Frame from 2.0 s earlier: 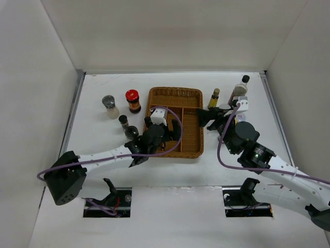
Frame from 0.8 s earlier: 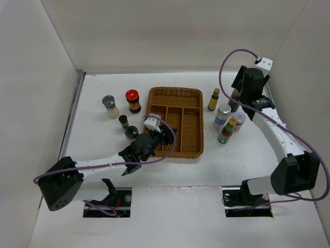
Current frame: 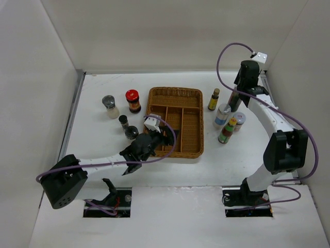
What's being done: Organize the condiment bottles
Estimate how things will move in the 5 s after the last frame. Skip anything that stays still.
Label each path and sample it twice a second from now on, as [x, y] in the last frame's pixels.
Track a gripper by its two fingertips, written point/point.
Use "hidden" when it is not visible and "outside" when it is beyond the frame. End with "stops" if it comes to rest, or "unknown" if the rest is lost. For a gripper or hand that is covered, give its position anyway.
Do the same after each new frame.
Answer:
tall black-capped sauce bottle: [238, 95] [240, 90] [230, 64] [202, 69] [191, 82] [190, 91] stops
robot's right gripper: [242, 78]/[248, 80] [246, 72]/[252, 74] [243, 42]/[250, 44] [200, 44]/[208, 44] [191, 64]/[197, 63] [191, 73]/[197, 73] [191, 72]/[202, 73] [197, 75]/[210, 77] [226, 102]/[239, 106] [227, 117]/[234, 120] [224, 111]/[231, 113]

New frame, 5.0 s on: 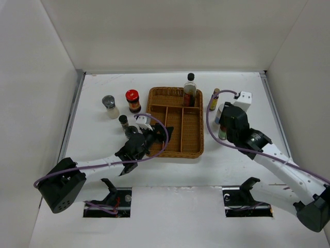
green-label yellow-capped sauce bottle: [226, 127] [198, 110] [193, 108] stops
blue-label silver-lid shaker: [221, 116] [222, 116] [222, 116] [222, 116] [222, 116] [222, 116] [222, 116] [216, 119] [186, 120] [173, 110] [174, 110]
robot's left gripper: [161, 125]/[172, 127] [160, 125]/[171, 126] [160, 125]/[171, 126] [160, 125]/[171, 127] [160, 125]/[171, 127] [161, 125]/[172, 127] [161, 125]/[172, 127] [161, 125]/[172, 127] [157, 125]/[168, 127] [150, 121]/[160, 123] [149, 121]/[160, 124]
robot's right gripper: [224, 111]/[231, 112] [196, 94]/[203, 94] [190, 95]/[196, 95] [189, 96]/[195, 96] [188, 91]/[201, 92] [219, 94]/[233, 98] [219, 106]/[231, 109] [215, 107]/[227, 110] [181, 111]/[193, 109] [165, 102]/[177, 99] [167, 102]/[178, 100]

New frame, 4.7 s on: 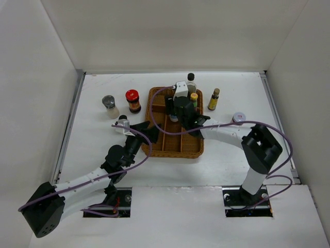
short white-lid jar: [238, 121] [238, 121] [238, 121] hidden hidden hidden [191, 125] stops
robot's left gripper: [149, 121]/[159, 123] [150, 122]/[160, 124] [154, 125]/[165, 128] [162, 129]/[173, 133] [162, 128]/[173, 132] [161, 127]/[172, 131] stops
robot's right gripper: [167, 103]/[179, 100] [165, 100]/[180, 97] [206, 91]/[209, 91] [235, 113]/[250, 121] [232, 115]/[244, 121] [221, 112]/[232, 116] [191, 120]/[204, 121] [185, 120]/[197, 120] [192, 107]/[205, 108] [214, 92]/[226, 95] [215, 93]/[220, 94]

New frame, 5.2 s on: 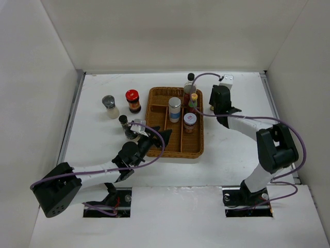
small yellow-label bottle: [214, 100] [206, 112] [193, 131] [191, 136] stops
red-lid jar: [133, 101] [133, 101] [133, 101] [133, 101] [133, 101] [133, 101] [133, 101] hidden hidden hidden [155, 87]
robot's left gripper: [159, 126]/[171, 129] [159, 125]/[170, 128] [158, 126]/[170, 129] [158, 123]/[170, 125] [151, 115]/[164, 115] [131, 102]/[147, 97] [124, 99]/[139, 93] [126, 99]/[141, 96] [126, 96]/[139, 94] [128, 91]/[141, 90] [150, 80]/[163, 79]
robot's right gripper: [214, 95]/[220, 96] [208, 104]/[214, 105] [192, 125]/[197, 124] [189, 130]/[195, 129] [184, 132]/[195, 129] [185, 127]/[201, 123] [188, 128]/[203, 125] [187, 130]/[201, 127] [186, 131]/[200, 128] [186, 130]/[201, 127] [188, 129]/[203, 126]

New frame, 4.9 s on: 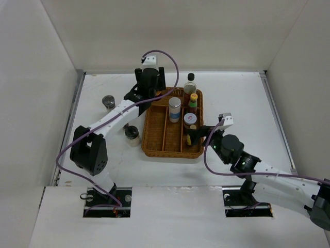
red-lid jar: [154, 86] [159, 92] stops
grey-topped salt grinder: [110, 107] [110, 107] [110, 107] [110, 107] hidden [110, 107] hidden hidden [155, 107] [158, 110] [159, 111]
robot's left gripper: [146, 80]/[160, 80] [152, 87]/[164, 87] [152, 89]/[164, 89] [145, 81]/[163, 79] [104, 92]/[120, 84] [101, 108]/[116, 100] [103, 103]/[113, 98] [114, 86]/[127, 81] [141, 95]/[154, 93] [149, 103]/[161, 102] [150, 104]/[167, 103]

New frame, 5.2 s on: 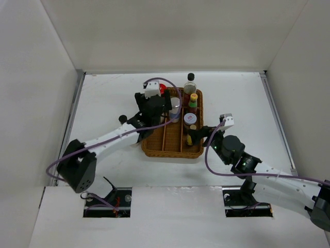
wide black-lid shaker: [133, 136] [133, 136] hidden hidden hidden hidden hidden hidden hidden [156, 129] [156, 129]
robot's left gripper: [147, 100]/[165, 98] [117, 125]/[135, 120] [122, 138]/[140, 135] [125, 131]/[139, 130] [125, 132]/[137, 130] [134, 121]/[148, 120] [148, 122]/[161, 123] [151, 122]/[163, 124] [145, 120]/[162, 122] [122, 115]/[140, 110] [116, 121]/[129, 116]

